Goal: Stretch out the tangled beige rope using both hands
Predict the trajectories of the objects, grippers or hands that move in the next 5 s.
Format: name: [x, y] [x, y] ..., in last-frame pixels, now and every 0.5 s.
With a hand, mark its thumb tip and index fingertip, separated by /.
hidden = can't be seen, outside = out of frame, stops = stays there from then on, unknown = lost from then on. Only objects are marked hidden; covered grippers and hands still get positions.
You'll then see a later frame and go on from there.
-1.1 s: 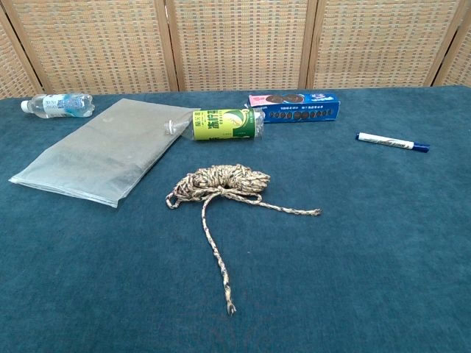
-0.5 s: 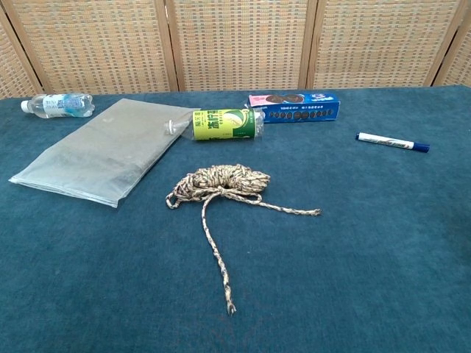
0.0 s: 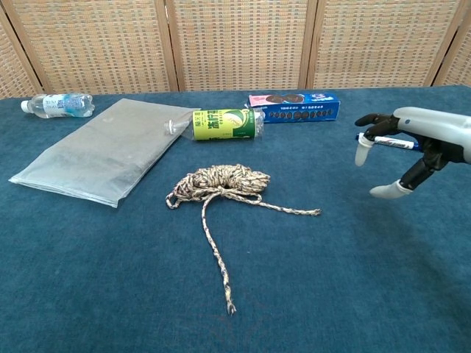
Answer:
left robot hand: outside outside outside outside outside outside [131, 230]/[162, 201] [183, 247]/[202, 231] [202, 245]/[215, 235] [210, 243]/[220, 235] [215, 243]/[222, 236]
right robot hand: [372, 192]/[359, 163] [339, 200]/[332, 186] [315, 213]/[311, 203] [304, 215]/[302, 207] [296, 212]/[298, 207] [295, 208]/[296, 203] [293, 207]/[294, 203] [287, 210]/[289, 205] stops

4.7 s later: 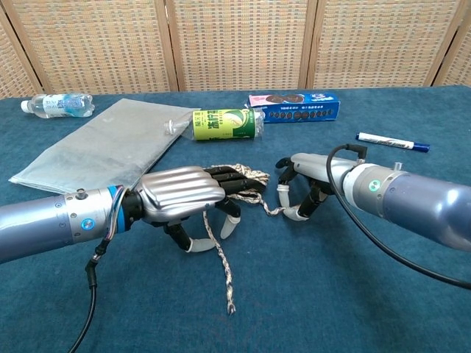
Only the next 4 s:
beige rope bundle: [222, 189] [222, 189] [222, 189] [219, 185] [215, 181] [215, 179] [219, 182] [223, 190] [223, 190]
left robot hand: [213, 243]/[223, 236] [215, 242]/[222, 236] [215, 238]/[219, 234] [188, 207]/[192, 203] [122, 159]/[126, 155] [62, 136]/[65, 131] [44, 143]/[61, 113] [37, 154]/[76, 85] outside
right robot hand: [285, 211]/[286, 207] [284, 209]/[286, 205] [285, 207]/[286, 203] [295, 198]/[296, 193] [332, 184]/[333, 179] [384, 176]/[384, 171] [408, 176]/[397, 143] [434, 160]/[410, 87] [470, 136]/[449, 65]

